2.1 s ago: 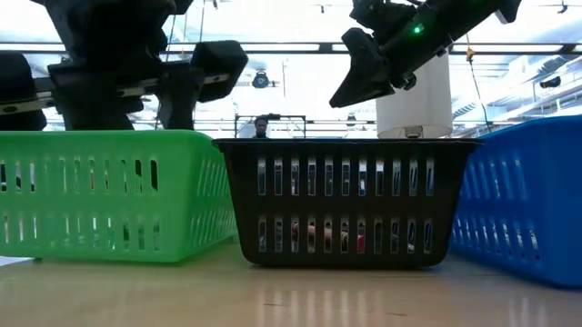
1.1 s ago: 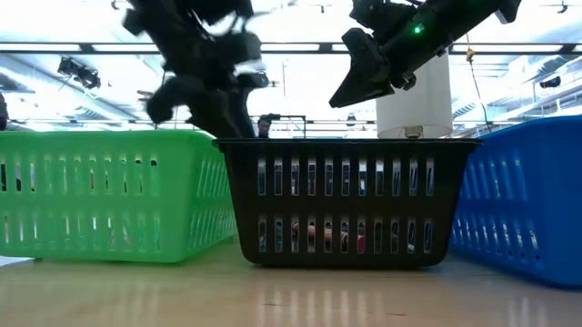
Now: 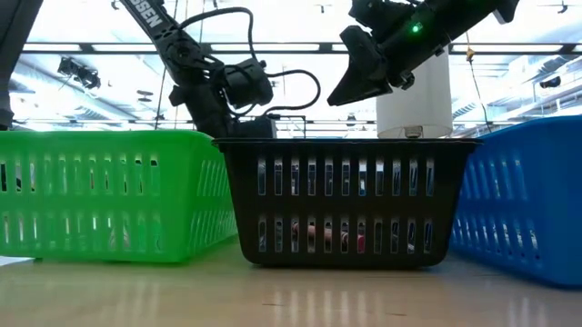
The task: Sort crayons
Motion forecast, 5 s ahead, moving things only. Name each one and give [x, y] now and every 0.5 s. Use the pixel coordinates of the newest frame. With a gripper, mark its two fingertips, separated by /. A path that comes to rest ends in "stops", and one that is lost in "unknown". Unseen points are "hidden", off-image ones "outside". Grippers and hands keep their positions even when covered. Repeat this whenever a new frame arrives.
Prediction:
robot's left gripper: [258, 206]/[254, 209] [259, 214]/[254, 217] [257, 221]/[255, 222] [254, 209]/[254, 209] [245, 168]/[245, 168] [177, 148]/[175, 148] [216, 157]/[190, 161] [246, 165]/[234, 168] [201, 161]/[191, 163] [205, 121]/[197, 120] [196, 107]/[187, 104]
robot's right gripper: [330, 102]/[336, 102] [330, 101]/[336, 102] [329, 101]/[335, 101] [330, 101]/[335, 101] [331, 103]/[337, 103] [331, 102]/[337, 103] [329, 100]/[335, 101] [330, 158]/[336, 157] [313, 171]/[319, 171] [305, 190]/[314, 189] [295, 214]/[303, 211]

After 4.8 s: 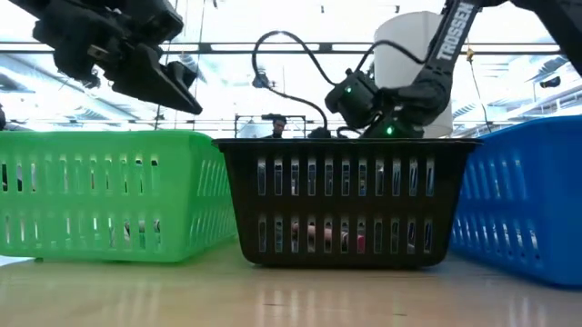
magenta crayon: hidden hidden hidden hidden [335, 108] [420, 89] [515, 86] hidden hidden hidden hidden
robot's left gripper: [199, 110]/[191, 108] [196, 106]/[187, 103] [194, 105]/[186, 99] [194, 105]/[186, 99] [201, 98]/[194, 93] [212, 81]/[206, 78] [222, 88]/[218, 86] [231, 93]/[229, 91] [245, 107]/[243, 107] [244, 108]/[243, 109] [241, 113]/[238, 113]
robot's right gripper: [300, 210]/[308, 207] [299, 216]/[302, 214] [304, 209]/[305, 208] [302, 164]/[303, 164] [311, 114]/[312, 116] [396, 92]/[396, 96] [517, 104]/[518, 108] outside outside outside outside

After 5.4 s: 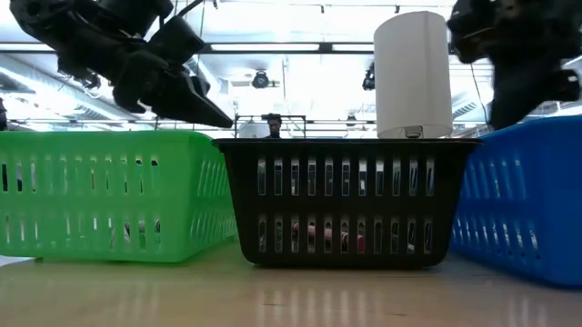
gray crayon: hidden hidden hidden hidden hidden hidden hidden [436, 104] [463, 112] [509, 135] hidden
robot's left gripper: [231, 123]/[227, 123] [213, 142]/[208, 142] [213, 142]/[208, 141] [212, 144]/[206, 143] [212, 144]/[206, 143] [212, 144]/[206, 143] [212, 144]/[206, 143] [211, 145]/[205, 145] [215, 140]/[210, 139] [218, 135]/[213, 134] [219, 134]/[214, 133]
robot's right gripper: [492, 127]/[496, 133] [458, 144]/[461, 146] [475, 174]/[478, 172] [471, 202]/[475, 201] [470, 217]/[474, 216] [464, 219]/[465, 219] [432, 197]/[434, 198] [389, 113]/[391, 117] [438, 107]/[440, 113] [479, 137]/[482, 142] [488, 166]/[496, 176]

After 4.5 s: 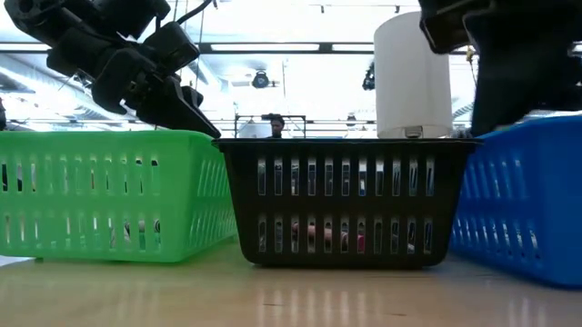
robot's right gripper: [479, 137]/[482, 142] [488, 166]/[496, 176] [469, 116]/[477, 124] [489, 123]/[495, 124] [506, 154]/[514, 154] [527, 190]/[537, 187] [527, 212]/[537, 209] [526, 215]/[536, 213] [522, 217]/[532, 214] [521, 226]/[531, 225] [472, 213]/[475, 213]

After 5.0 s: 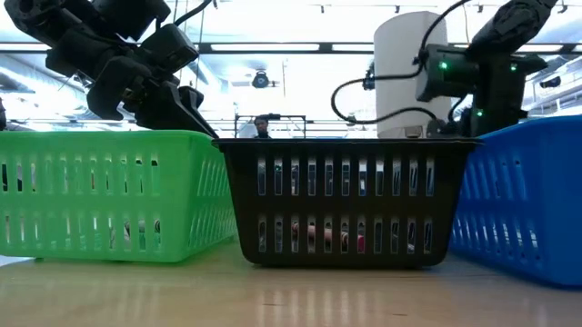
pink crayon: hidden hidden [446, 127] [488, 104] [410, 70] [318, 128] [325, 188] [331, 237] [331, 237] [322, 236] [320, 235]
robot's right gripper: [472, 213]/[475, 213] [403, 159]/[406, 161] [405, 125]/[408, 129] [435, 105]/[437, 111] [357, 47]/[358, 56] [279, 95]/[282, 102] [305, 148]/[308, 152] [306, 151]/[314, 163] [378, 117]/[385, 129] [559, 113]/[570, 117] outside

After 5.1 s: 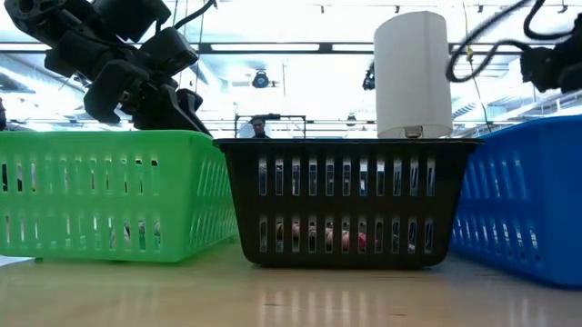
robot's right gripper: outside outside [552, 206]/[568, 202] [533, 208]/[550, 205] [546, 221]/[562, 216] [532, 223]/[544, 221] [512, 223]/[516, 222] [513, 208]/[524, 207] [541, 221]/[557, 218] [544, 234]/[552, 232] [499, 204]/[502, 204]

